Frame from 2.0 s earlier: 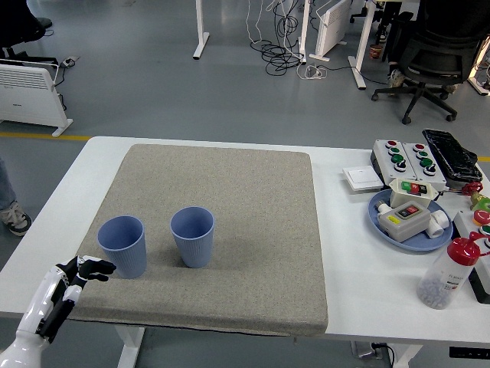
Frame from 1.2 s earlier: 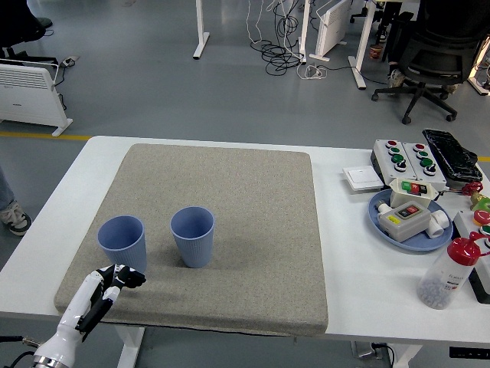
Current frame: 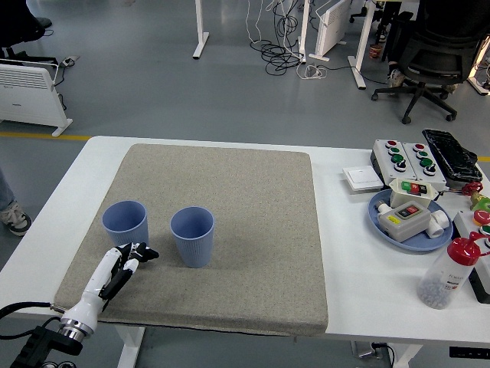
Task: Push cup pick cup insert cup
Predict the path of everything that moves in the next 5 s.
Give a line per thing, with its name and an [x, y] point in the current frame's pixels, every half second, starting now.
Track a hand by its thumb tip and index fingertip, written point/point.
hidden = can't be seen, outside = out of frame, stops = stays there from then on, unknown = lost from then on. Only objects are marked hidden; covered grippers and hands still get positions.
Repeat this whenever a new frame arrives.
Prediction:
blue ribbed cup: [127, 229] [125, 216] [120, 205] stops
blue ribbed cup: [193, 236] [193, 236] [193, 236] [193, 236] [193, 236] [193, 236] [193, 236] [193, 236] [189, 237] [189, 239] [155, 166]
white and black robot hand: [142, 248]/[158, 255] [149, 227]/[163, 232] [149, 210]/[161, 218] [147, 210]/[159, 218] [147, 203]/[160, 210] [178, 201]/[186, 198] [219, 242]/[217, 194] [209, 251]/[217, 199] [204, 248]/[211, 214] [205, 251]/[212, 219] [173, 179]/[180, 146]

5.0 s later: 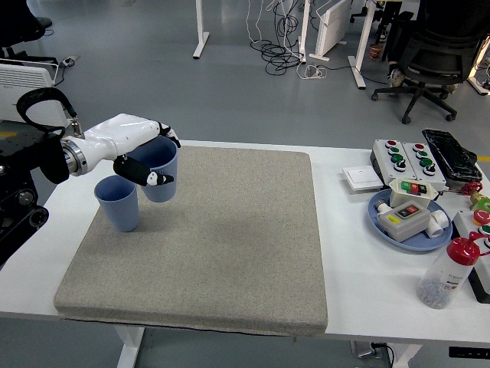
blue ribbed cup: [155, 166] [109, 145] [106, 157] [109, 171] [112, 185] [116, 195] stops
white and black robot hand: [173, 179]/[180, 146] [129, 153]/[131, 123] [126, 163]/[127, 134] [128, 176]/[128, 146] [130, 186]/[129, 149] [120, 168]/[111, 128] [78, 124]/[66, 105] [0, 170]/[19, 157] [0, 207]/[24, 197] stops

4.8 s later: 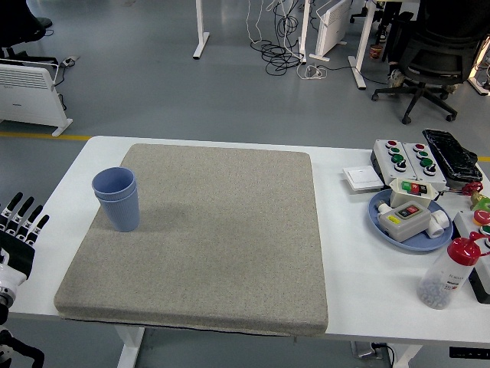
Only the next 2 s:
white and black robot hand: [0, 205]/[21, 194] [5, 209]/[28, 201] [14, 211]/[35, 203] stops

